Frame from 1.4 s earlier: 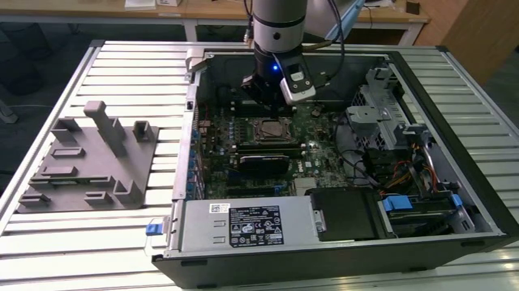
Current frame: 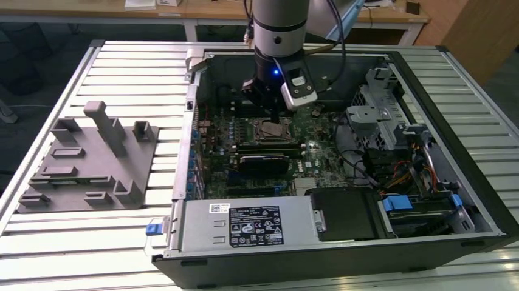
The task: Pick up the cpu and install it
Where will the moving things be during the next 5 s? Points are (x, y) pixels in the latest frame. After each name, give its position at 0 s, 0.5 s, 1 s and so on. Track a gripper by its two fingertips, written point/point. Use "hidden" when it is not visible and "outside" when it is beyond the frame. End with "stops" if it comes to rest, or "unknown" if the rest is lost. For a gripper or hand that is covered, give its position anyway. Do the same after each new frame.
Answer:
gripper: (275, 125)/(274, 125) (275, 126)/(275, 126) (275, 129)/(275, 129) (275, 133)/(275, 133) (274, 134)/(274, 134) (271, 135)/(271, 135) (270, 136)/(270, 136) (265, 138)/(265, 138) (264, 140)/(264, 140) (262, 142)/(262, 142) (260, 143)/(260, 143)

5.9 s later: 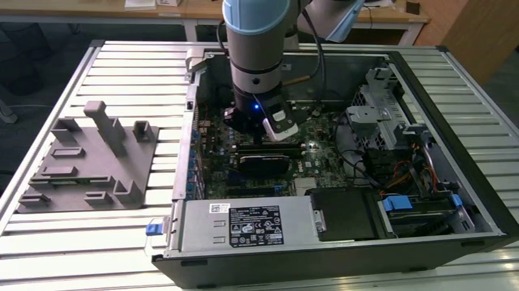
gripper: (258, 144)/(258, 144) (257, 144)/(257, 144) (256, 144)/(256, 144) (256, 144)/(256, 144) (256, 141)/(256, 141) (256, 143)/(255, 143) (255, 143)/(254, 143) (254, 142)/(253, 142) (254, 142)/(253, 142) (254, 138)/(254, 138) (254, 133)/(254, 133)

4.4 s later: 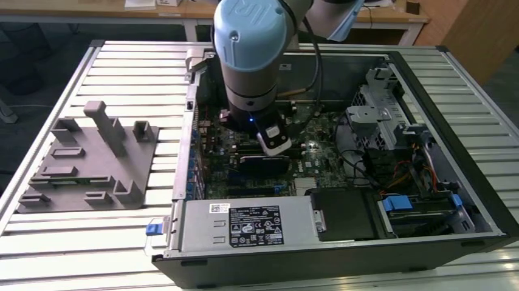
gripper: (254, 139)/(254, 139) (254, 134)/(254, 134) (254, 130)/(254, 130) (255, 128)/(254, 128) (260, 129)/(259, 129) (267, 130)/(267, 130) (270, 132)/(270, 132) (270, 135)/(270, 135) (268, 137)/(268, 137) (264, 140)/(264, 140) (263, 141)/(263, 141)

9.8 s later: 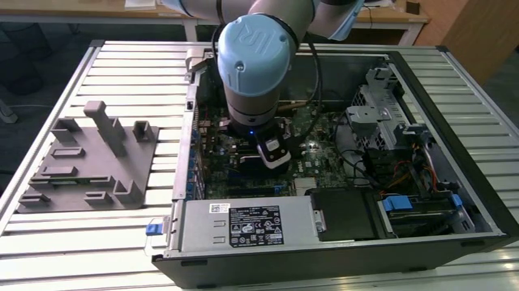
gripper: (253, 144)/(253, 144) (253, 144)/(253, 144) (253, 144)/(253, 144) (253, 143)/(253, 143) (253, 139)/(253, 139) (254, 136)/(253, 136) (254, 135)/(254, 135) (255, 137)/(255, 137) (258, 140)/(258, 140) (263, 140)/(263, 140) (266, 137)/(266, 137)

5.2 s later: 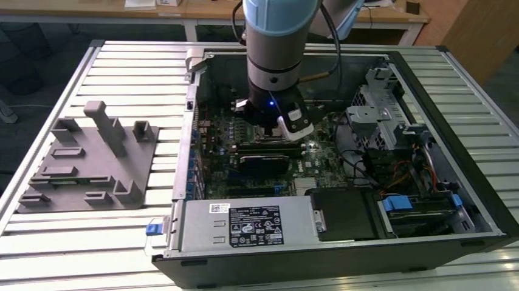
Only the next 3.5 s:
gripper: (268, 136)/(268, 136) (271, 132)/(270, 132) (272, 129)/(272, 129) stops

